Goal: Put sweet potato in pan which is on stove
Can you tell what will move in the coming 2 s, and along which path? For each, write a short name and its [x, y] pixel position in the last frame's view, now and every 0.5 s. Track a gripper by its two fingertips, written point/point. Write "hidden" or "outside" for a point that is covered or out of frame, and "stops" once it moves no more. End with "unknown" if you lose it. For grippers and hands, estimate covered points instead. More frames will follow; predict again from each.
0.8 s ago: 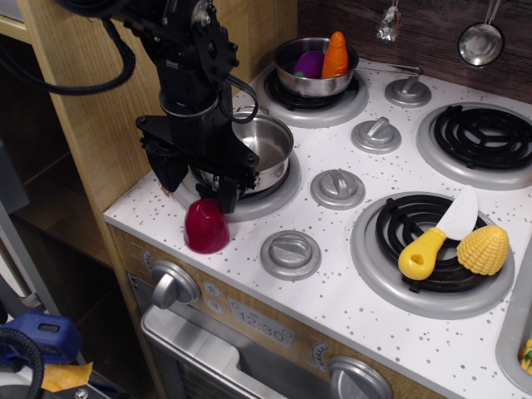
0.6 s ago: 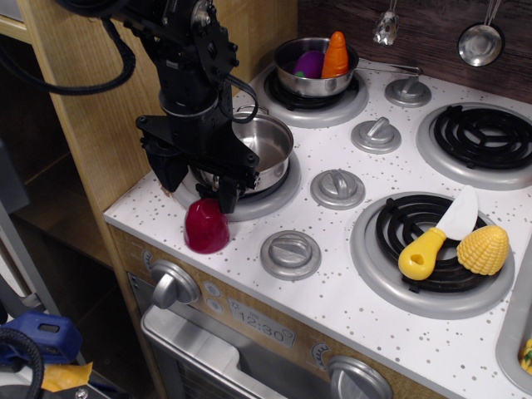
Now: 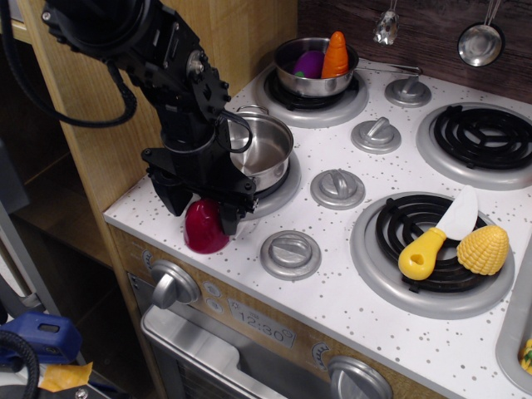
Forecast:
dark red toy sweet potato: [206, 226] [199, 227] [206, 157] [232, 111] [243, 119]
black robot gripper: [178, 214]/[230, 234] [174, 223]/[223, 240] [184, 151]/[232, 173] [212, 103]/[253, 128] [224, 112]/[263, 136]

